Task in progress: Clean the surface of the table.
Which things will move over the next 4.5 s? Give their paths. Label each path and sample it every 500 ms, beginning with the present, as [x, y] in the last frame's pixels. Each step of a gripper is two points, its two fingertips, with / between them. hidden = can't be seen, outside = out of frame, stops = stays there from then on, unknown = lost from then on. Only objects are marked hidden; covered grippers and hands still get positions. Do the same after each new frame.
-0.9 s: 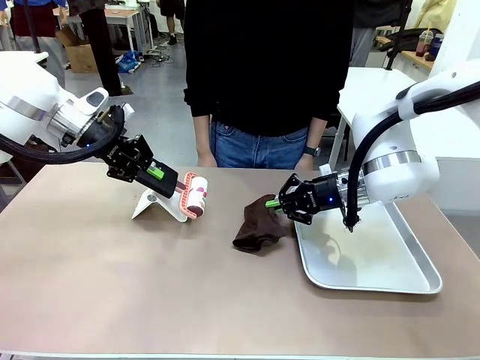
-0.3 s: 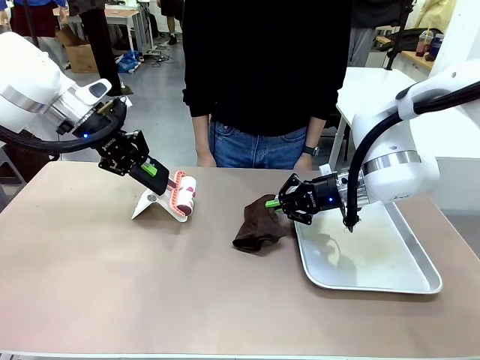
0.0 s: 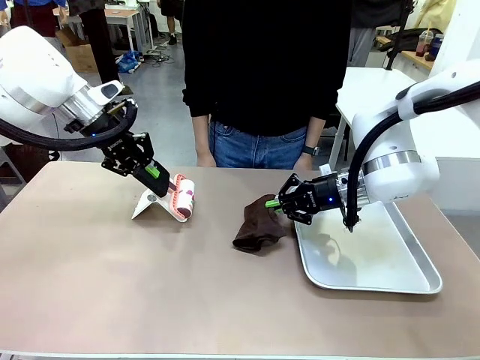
dark brown cloth: [260, 224] [260, 224] [260, 226] [263, 229] [266, 232] stops
robot's left gripper: [158, 177]/[152, 180] [160, 177]/[154, 180] [164, 173]/[148, 181] [162, 169]/[141, 180] [144, 164]/[116, 178] [119, 162]/[92, 179] [77, 171]/[58, 193] [17, 165]/[25, 194] [13, 148]/[31, 179] [12, 148]/[29, 179]
robot's right gripper: [268, 210]/[266, 206] [268, 210]/[266, 207] [276, 222]/[266, 196] [277, 222]/[267, 196] [280, 223]/[267, 194] [299, 217]/[280, 187] [330, 210]/[313, 173] [385, 195]/[383, 150] [397, 203]/[401, 156] [395, 202]/[398, 156]

